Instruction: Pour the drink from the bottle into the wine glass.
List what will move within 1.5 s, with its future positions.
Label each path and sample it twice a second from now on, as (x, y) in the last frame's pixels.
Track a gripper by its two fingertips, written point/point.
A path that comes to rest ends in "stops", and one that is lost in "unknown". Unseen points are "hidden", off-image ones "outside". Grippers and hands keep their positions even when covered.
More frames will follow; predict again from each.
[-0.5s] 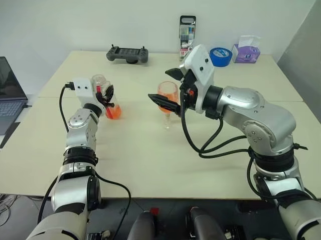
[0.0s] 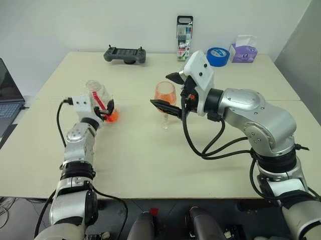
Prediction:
left gripper: (88, 98)/(113, 99) (89, 104)/(113, 106) (89, 95)/(115, 99) (89, 87)/(116, 92)
right gripper: (166, 76)/(150, 101) (172, 83)/(158, 106) (180, 85)/(167, 108) (188, 87)/(177, 110)

